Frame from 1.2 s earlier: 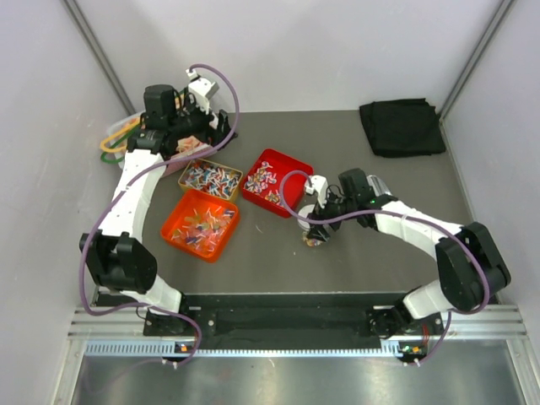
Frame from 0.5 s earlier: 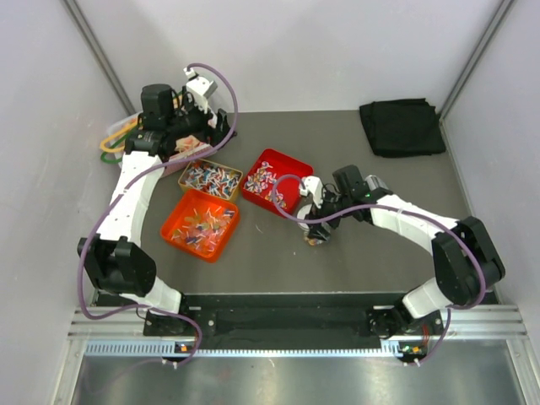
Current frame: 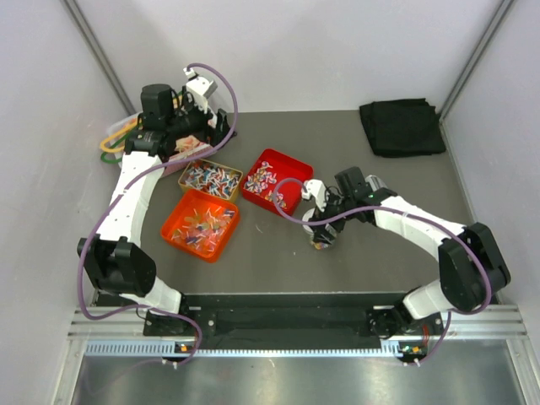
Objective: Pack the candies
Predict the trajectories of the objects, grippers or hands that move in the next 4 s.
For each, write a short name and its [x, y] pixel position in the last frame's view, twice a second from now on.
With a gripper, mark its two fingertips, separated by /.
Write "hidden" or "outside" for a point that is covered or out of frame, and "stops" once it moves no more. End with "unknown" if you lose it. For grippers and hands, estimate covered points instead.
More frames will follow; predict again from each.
robot's left gripper: [214, 116]/[236, 132] [213, 116]/[236, 132] [206, 108]/[231, 122] [165, 82]/[194, 88] [150, 79]/[180, 83] stops
robot's right gripper: [314, 239]/[322, 216] [317, 243]/[325, 219] [323, 204]/[337, 176] [410, 111]/[452, 94] [432, 89]/[480, 75] [431, 89]/[479, 76] [431, 89]/[479, 76] [427, 88]/[475, 74] [426, 77]/[475, 66]

